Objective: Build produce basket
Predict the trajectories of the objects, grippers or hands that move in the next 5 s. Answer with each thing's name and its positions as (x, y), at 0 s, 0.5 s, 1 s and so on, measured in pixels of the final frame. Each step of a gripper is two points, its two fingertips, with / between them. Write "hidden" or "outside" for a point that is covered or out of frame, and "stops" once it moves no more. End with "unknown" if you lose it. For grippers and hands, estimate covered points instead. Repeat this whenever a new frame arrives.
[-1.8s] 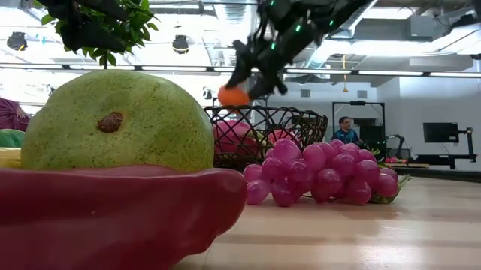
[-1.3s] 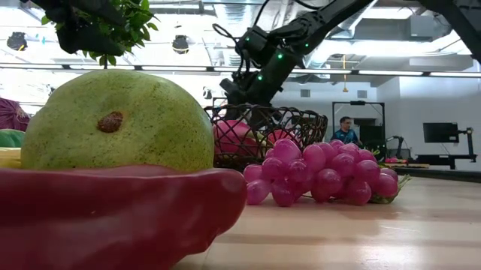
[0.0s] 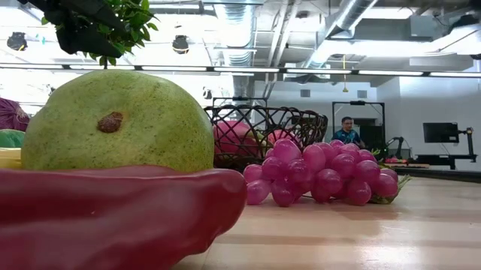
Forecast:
red apple: hidden hidden hidden hidden hidden hidden (411, 137) (280, 72) (241, 103) hidden hidden
robot's right gripper: outside outside outside outside outside outside (410, 137)/(417, 137) (264, 48)/(276, 66) (233, 110)/(249, 116) (231, 126)/(251, 131) (260, 104)/(282, 111)

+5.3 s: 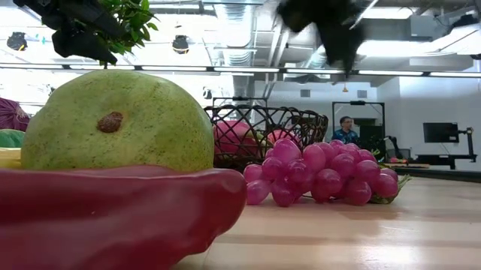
green starfruit: hidden hidden hidden hidden hidden hidden (304, 106) (301, 113) (302, 127) (302, 133) (302, 133)
robot's left gripper: (116, 62)/(120, 39) (115, 63)/(120, 41) (115, 63)/(120, 41) (114, 64)/(119, 42) (113, 66)/(118, 45) (112, 67)/(117, 46) (111, 67)/(117, 46) (111, 68)/(117, 46) (111, 68)/(117, 46) (110, 69)/(116, 46) (106, 70)/(110, 45)
robot's right gripper: (341, 70)/(356, 78) outside outside outside (420, 171)/(438, 172) (295, 61)/(305, 68) (281, 101)/(292, 104) (277, 106)/(288, 109) (277, 106)/(293, 111) (260, 80)/(277, 91) (238, 2)/(248, 34)

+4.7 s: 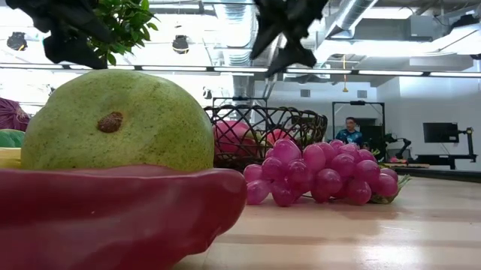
green pear: (118, 144) (117, 144) (115, 144) (108, 144) (86, 146) (74, 148) (67, 147) (78, 148) (106, 146) (105, 146) (96, 147)
robot's right gripper: (248, 55)/(263, 73) outside/(223, 12) (123, 45)/(151, 90) (106, 42)/(152, 112) (139, 207)/(184, 205) (158, 203)/(183, 200) (183, 116)/(189, 123) (117, 37)/(154, 88) outside/(132, 62) outside/(110, 31) outside/(95, 7)

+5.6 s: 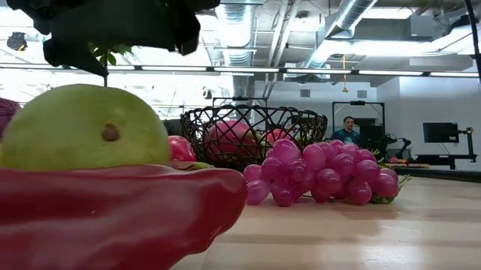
green pear: (85, 148) (114, 147) (139, 148) (159, 150) (185, 63) hidden hidden hidden hidden hidden (277, 97)
robot's right gripper: outside/(58, 33) outside/(72, 122) (72, 154)/(113, 157) (86, 139)/(118, 144) outside/(137, 37) outside outside outside outside outside/(246, 7) (254, 64)/(267, 71)

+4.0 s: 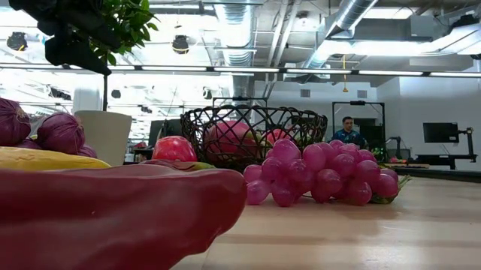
green pear: hidden hidden (277, 97) (278, 111) (278, 123) (278, 124) (278, 124) (278, 124) hidden hidden hidden
bunch of purple grapes: (322, 174) (322, 174) (322, 174) (322, 174) (322, 174) (323, 174) (325, 175) (327, 176) (328, 164) (308, 139) (300, 85)
robot's right gripper: outside outside/(246, 7) (254, 64)/(267, 71) (253, 107)/(268, 111) (253, 92)/(269, 97) (254, 8)/(259, 36) (287, 50)/(282, 86) (295, 181)/(292, 177) (314, 197)/(311, 190) (282, 146)/(284, 152) (264, 26)/(266, 45)

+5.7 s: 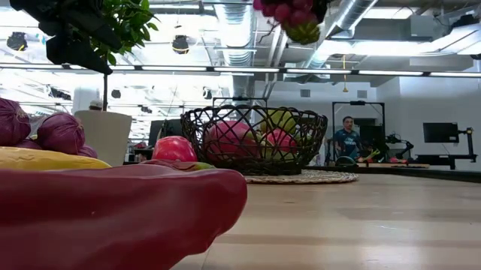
bunch of purple grapes: (288, 9) (270, 47) (254, 81) (248, 102) (243, 120) (240, 128) stops
red pomegranate: (174, 157) (174, 157) (174, 157) (174, 157) (174, 157) (174, 157) (174, 157) (174, 157) (174, 157) (171, 156) (163, 156)
robot's left gripper: (111, 73)/(119, 50) (111, 73)/(119, 50) (111, 73)/(120, 50) (111, 73)/(119, 51) (111, 73)/(120, 51) (111, 73)/(119, 51) (102, 77)/(104, 50) (97, 82)/(100, 56) (97, 94)/(100, 74) (100, 92)/(103, 72) (100, 92)/(104, 72)
robot's right gripper: (259, 1)/(262, 13) (247, 46)/(253, 50) (238, 83)/(244, 83) (230, 106)/(234, 102) (234, 107)/(239, 102) (227, 94)/(233, 93) (173, 2)/(177, 19) (108, 62)/(130, 71) (139, 94)/(168, 99) (159, 117)/(187, 119) (144, 140)/(175, 139)

